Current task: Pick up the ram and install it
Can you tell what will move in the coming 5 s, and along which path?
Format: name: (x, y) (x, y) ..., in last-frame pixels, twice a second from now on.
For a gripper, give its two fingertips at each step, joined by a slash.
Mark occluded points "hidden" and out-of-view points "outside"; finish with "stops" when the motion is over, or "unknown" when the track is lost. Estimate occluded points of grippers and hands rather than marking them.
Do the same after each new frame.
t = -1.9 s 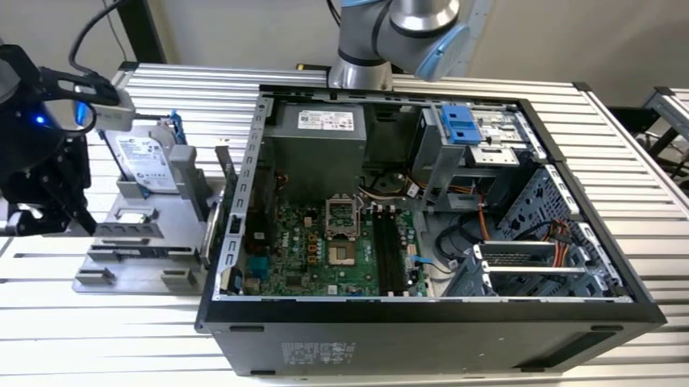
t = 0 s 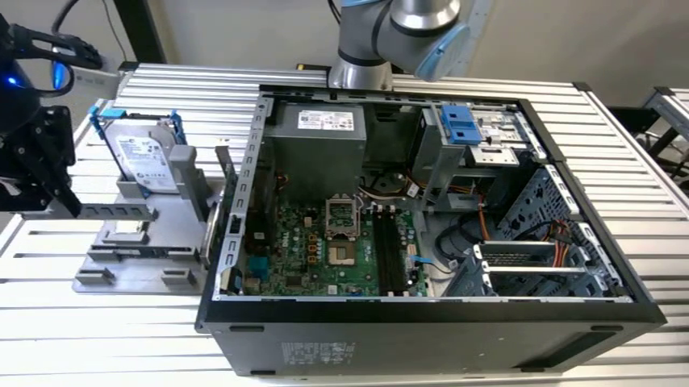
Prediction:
RAM stick: (88, 212) (83, 206) (78, 201) (73, 196) (69, 190) (65, 184) (60, 178) (58, 175) (56, 173) (58, 173) (67, 173)
gripper: (70, 210)/(70, 210) (66, 205)/(66, 205) (61, 199)/(61, 199) (56, 194)/(56, 194) (52, 188)/(52, 188) (47, 182)/(47, 182) (42, 176)/(42, 176) (39, 172)/(39, 172) (38, 172)/(38, 172) (38, 172)/(38, 172) (52, 172)/(52, 172)

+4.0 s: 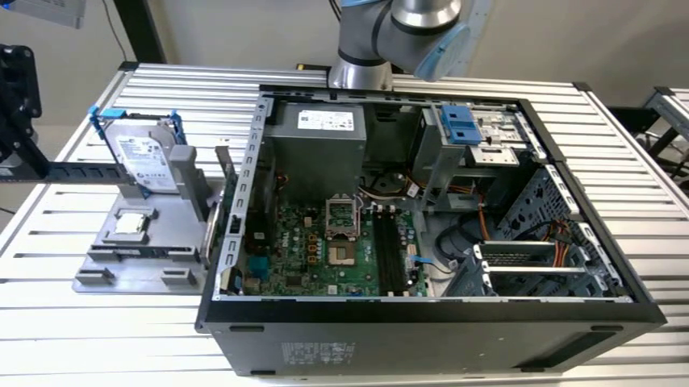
RAM stick: (56, 173) (58, 173) (67, 173) (83, 174) (102, 174) (121, 174) (141, 174) (160, 174) (178, 174) (198, 175) (218, 175)
gripper: (38, 172)/(38, 172) (38, 172)/(38, 172) (52, 172)/(52, 172) (69, 172)/(69, 172) (88, 173)/(88, 173) (108, 173)/(108, 173) (128, 173)/(128, 173) (148, 174)/(148, 174) (169, 174)/(169, 174) (189, 174)/(189, 174) (209, 175)/(209, 175)

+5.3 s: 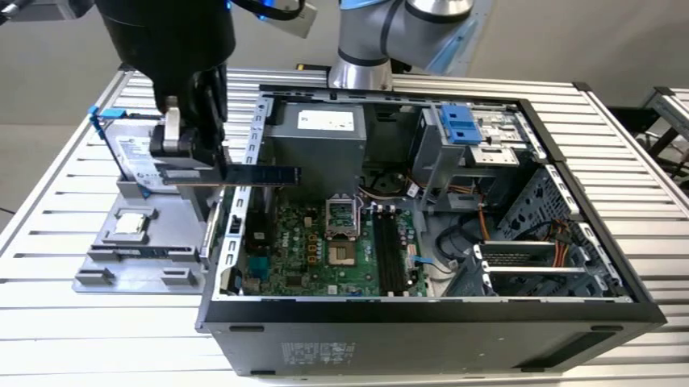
RAM stick: (229, 175) (249, 175) (267, 175) (283, 175) (300, 175) (316, 175) (334, 175) (353, 175) (370, 175) (386, 176) (398, 174)
gripper: (221, 175)/(221, 175) (240, 175)/(240, 175) (257, 176)/(257, 176) (273, 176)/(273, 176) (290, 176)/(290, 176) (307, 176)/(307, 176) (325, 177)/(325, 177) (343, 177)/(343, 177) (360, 177)/(360, 177) (376, 177)/(376, 177) (390, 176)/(390, 176)

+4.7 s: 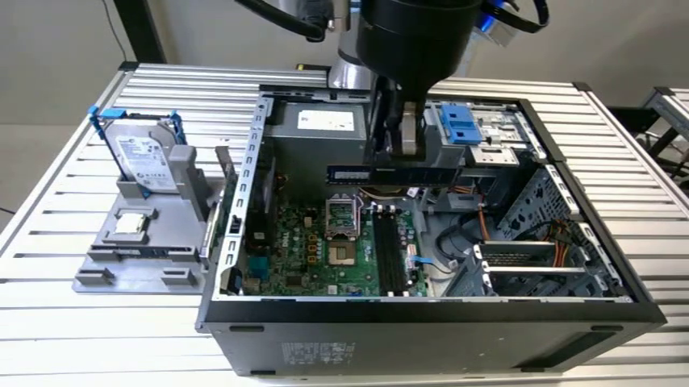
RAM stick: (393, 176) (402, 173) (411, 169) (421, 166) (430, 162) (428, 150) (424, 138) (422, 130) (422, 128) stops
gripper: (382, 177)/(382, 177) (395, 176)/(395, 176) (410, 173)/(410, 173) (419, 170)/(419, 170) (418, 163)/(418, 163) (414, 147)/(414, 147) (411, 136)/(411, 136) (409, 130)/(409, 130) stops

